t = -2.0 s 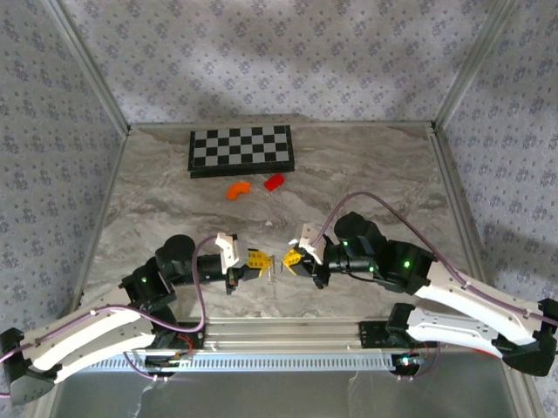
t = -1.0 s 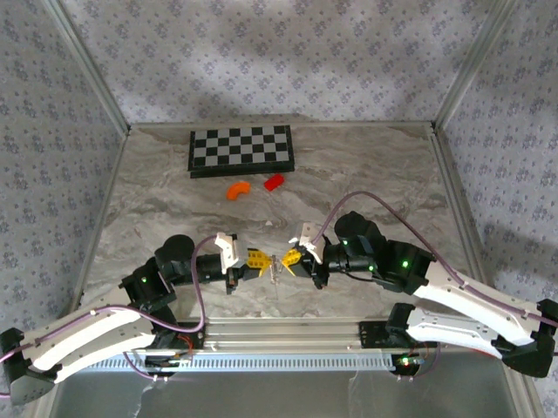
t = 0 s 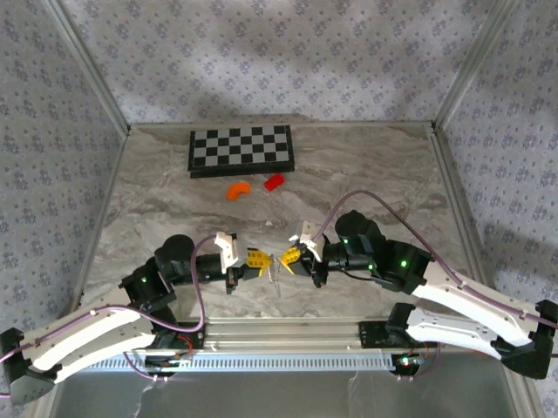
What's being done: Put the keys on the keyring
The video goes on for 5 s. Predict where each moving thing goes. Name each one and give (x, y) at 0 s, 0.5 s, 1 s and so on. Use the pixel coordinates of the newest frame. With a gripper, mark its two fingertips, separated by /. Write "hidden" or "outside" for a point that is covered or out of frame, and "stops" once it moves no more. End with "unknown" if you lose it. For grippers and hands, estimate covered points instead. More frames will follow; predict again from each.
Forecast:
robot's right gripper: (282, 262)/(282, 261) (281, 261)/(281, 260) (280, 261)/(280, 260) (280, 263)/(281, 262) (281, 266)/(281, 265) (280, 264)/(280, 263) (289, 267)/(293, 253) (287, 263)/(289, 251) (284, 267)/(285, 258) (288, 266)/(290, 254) (285, 267)/(286, 257)

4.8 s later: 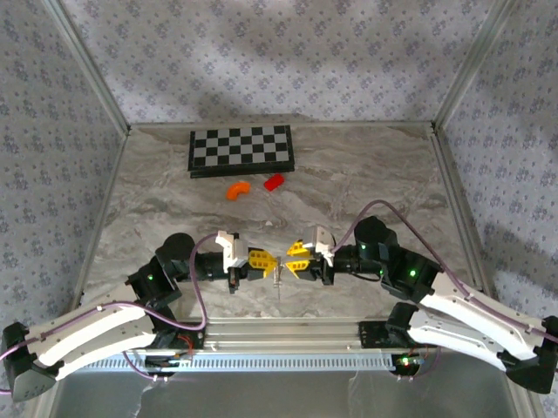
robot's left gripper: (276, 261)/(276, 262) (276, 261)/(276, 262) (276, 260)/(276, 261) (272, 248)/(275, 255) (274, 252)/(276, 259) (276, 256)/(276, 256) (274, 253)/(274, 254) (277, 252)/(277, 252) (274, 249)/(276, 257) (278, 252)/(279, 258) (280, 254)/(280, 255)

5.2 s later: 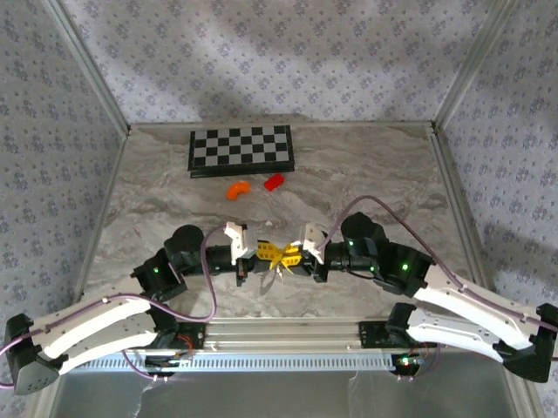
metal keyring plate with small rings: (271, 275) (276, 267) (276, 273) (279, 275) (278, 273) (277, 271) (280, 267) (280, 269) (281, 269) (272, 272) (286, 267)
small silver key: (281, 264) (282, 257) (282, 255) (282, 257) (281, 256) (281, 255) (282, 253) (282, 254) (285, 251) (283, 250) (289, 253)
robot's right gripper: (281, 261)/(282, 254) (283, 257)/(284, 251) (284, 254)/(284, 250) (283, 255)/(283, 254) (281, 255)/(281, 255) (283, 254)/(284, 247) (284, 251)/(284, 250) (283, 254)/(283, 253) (287, 255)/(289, 245) (285, 252)/(285, 252) (289, 257)/(290, 247)

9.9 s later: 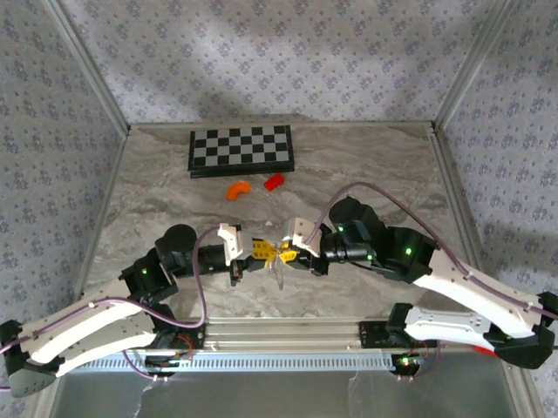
metal keyring plate with small rings: (276, 270) (278, 265) (276, 272) (281, 268) (279, 268) (275, 272) (269, 278) (265, 281) (268, 277) (271, 273) (274, 271)
robot's right gripper: (281, 256)/(282, 248) (280, 252)/(281, 246) (281, 251)/(282, 251) (283, 256)/(283, 255) (283, 252)/(284, 246) (282, 254)/(283, 246) (280, 252)/(280, 251) (278, 254)/(278, 253) (285, 257)/(286, 246) (285, 269)/(288, 250) (278, 261)/(281, 249)

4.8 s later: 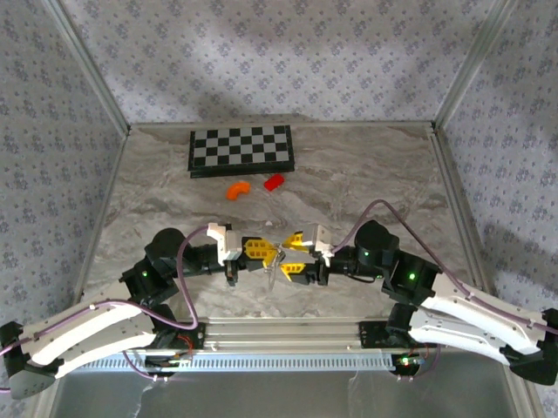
metal keyring plate with small rings: (273, 271) (277, 271) (275, 269) (278, 270) (282, 271) (282, 270) (284, 257) (297, 217) (300, 205) (301, 199) (294, 213)
small silver key: (281, 256) (281, 255) (282, 252) (285, 252) (286, 252) (288, 251) (293, 246) (308, 225) (311, 216) (311, 210) (304, 212)
robot's left gripper: (276, 249)/(276, 250) (275, 248)/(275, 248) (273, 246)/(273, 247) (276, 249)/(276, 249) (280, 253)/(280, 253) (281, 255)/(281, 255) (273, 244)/(278, 257) (260, 232)/(277, 263) (254, 231)/(274, 259) stops
robot's right gripper: (280, 266)/(283, 246) (276, 260)/(277, 254) (282, 257)/(282, 256) (286, 254)/(287, 254) (287, 255)/(287, 254) (289, 253)/(289, 253) (294, 244)/(294, 243) (309, 208)/(310, 208) (310, 193)/(311, 193) (307, 188)/(308, 188) (302, 200)/(302, 200)

